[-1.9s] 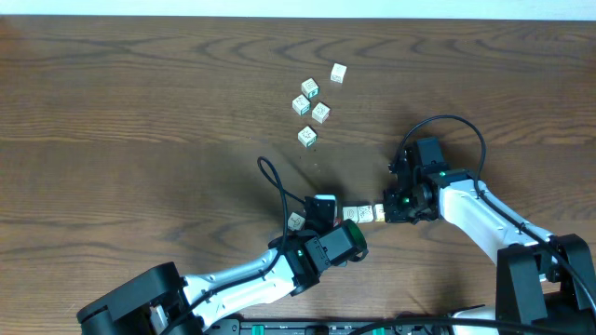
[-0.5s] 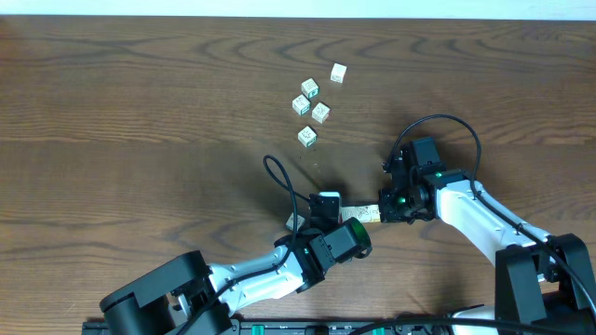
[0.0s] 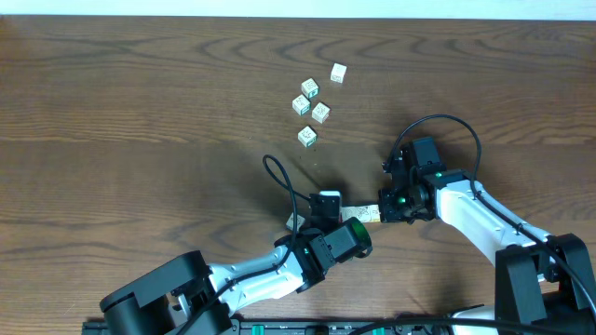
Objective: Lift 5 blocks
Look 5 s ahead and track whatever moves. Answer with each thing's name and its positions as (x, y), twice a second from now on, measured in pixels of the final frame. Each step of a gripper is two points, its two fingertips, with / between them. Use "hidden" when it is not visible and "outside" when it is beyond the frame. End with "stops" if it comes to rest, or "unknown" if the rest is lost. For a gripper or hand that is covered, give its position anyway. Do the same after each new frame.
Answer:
white wooden block: (296, 221) (296, 221) hidden (296, 221) hidden hidden hidden (316, 219) hidden hidden hidden
robot's left gripper: (349, 226)/(354, 226) (343, 234)/(345, 234) (318, 235)/(320, 235) (279, 202)/(281, 201) (290, 214)/(291, 214) (309, 223)/(311, 223) (318, 215)/(319, 216) (299, 230)/(300, 230) (324, 237)/(325, 237) (329, 227)/(331, 227) (332, 222)/(334, 222)

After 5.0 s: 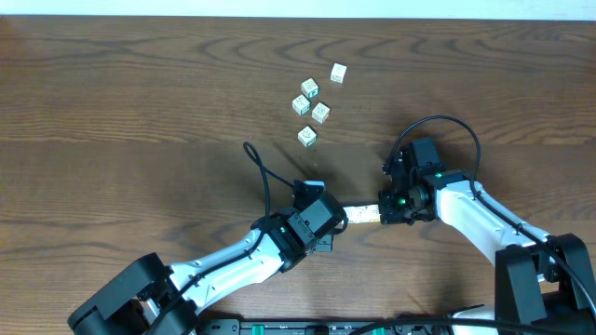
robot's left gripper: (332, 222)/(334, 222) (333, 225)/(335, 225) (305, 234)/(307, 234) (313, 206)/(314, 206) (320, 209)/(321, 209) stops

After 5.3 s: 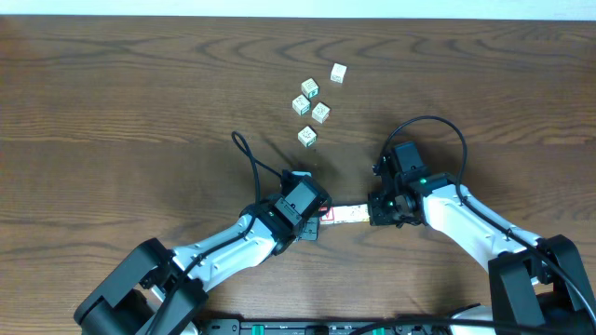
white wooden block: (313, 216) (313, 215) (314, 215) (313, 216) (313, 215) (314, 215) (313, 212) (312, 209) (311, 207) stops
block with red V: (327, 216) (327, 215) (328, 215) (327, 216) (328, 215) (329, 215) (328, 211) (327, 208) (325, 206) stops
white picture block: (341, 215) (342, 215) (343, 214) (341, 215) (342, 215) (344, 215) (343, 211) (342, 207) (340, 205) stops
white picture block: (356, 214) (357, 214) (358, 213) (356, 214) (357, 215) (358, 215) (357, 211) (357, 206) stops
robot's left gripper: (318, 212)/(320, 212) (318, 213)/(319, 213) (320, 211)/(321, 211) (319, 212)/(320, 212) (319, 211)/(321, 211) (320, 209)/(321, 209) (322, 207)/(323, 208) (321, 205)/(322, 205) (316, 201)/(318, 201) (317, 199)/(318, 199) (318, 196)/(319, 196)

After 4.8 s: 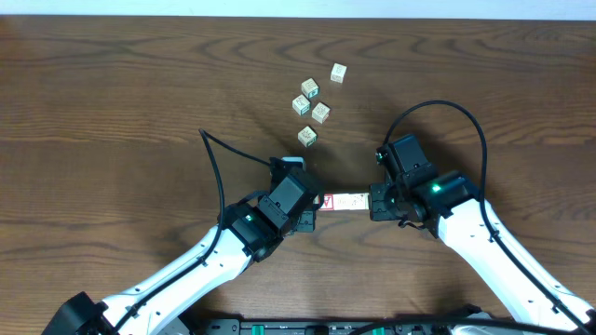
white wooden block: (312, 203) (312, 203) (313, 200) (314, 197) (314, 193) (315, 189) (314, 187) stops
block with red V: (326, 202) (327, 202) (328, 199) (328, 196) (329, 193) (330, 189) (330, 187) stops
white picture block: (341, 202) (342, 202) (343, 199) (343, 196) (344, 192) (345, 189) (346, 186) stops
white picture block: (356, 202) (357, 202) (358, 199) (360, 196) (361, 192) (362, 189) (362, 186) stops
yellow-edged block: (371, 201) (372, 201) (373, 198) (375, 195) (376, 192) (378, 189) (378, 186) stops
robot's left gripper: (318, 196)/(319, 197) (318, 196)/(319, 197) (319, 194)/(320, 194) (319, 190)/(321, 191) (321, 186)/(322, 187) (321, 182)/(322, 182) (320, 175)/(321, 175) stops
robot's right gripper: (378, 202)/(378, 202) (379, 202)/(379, 202) (380, 199)/(380, 199) (381, 196)/(381, 196) (384, 193)/(384, 193) (385, 189)/(385, 189) (385, 184)/(385, 184) stops

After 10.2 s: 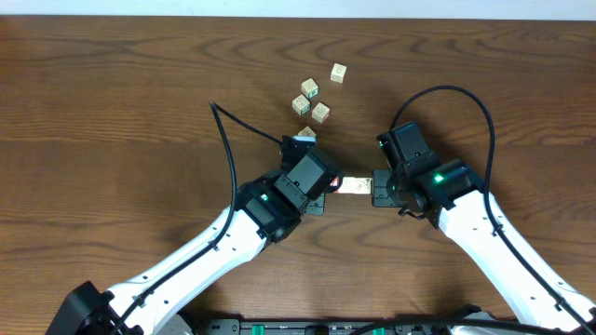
white wooden block: (318, 185) (318, 185) (319, 184) (320, 183) (324, 180) (324, 179) (322, 176) (320, 173) (317, 172) stops
block with red V: (332, 185) (332, 185) (333, 184) (335, 184) (339, 181) (338, 180) (336, 177) (334, 174) (331, 173) stops
robot's left gripper: (323, 176)/(324, 176) (322, 175)/(323, 175) (324, 175)/(326, 176) (327, 175)/(329, 175) (334, 172)/(336, 172) (334, 171)/(335, 171) (331, 167)/(332, 167) (328, 165)/(329, 165) (326, 162)/(328, 162) (322, 166)/(323, 166) (322, 166)/(323, 167)

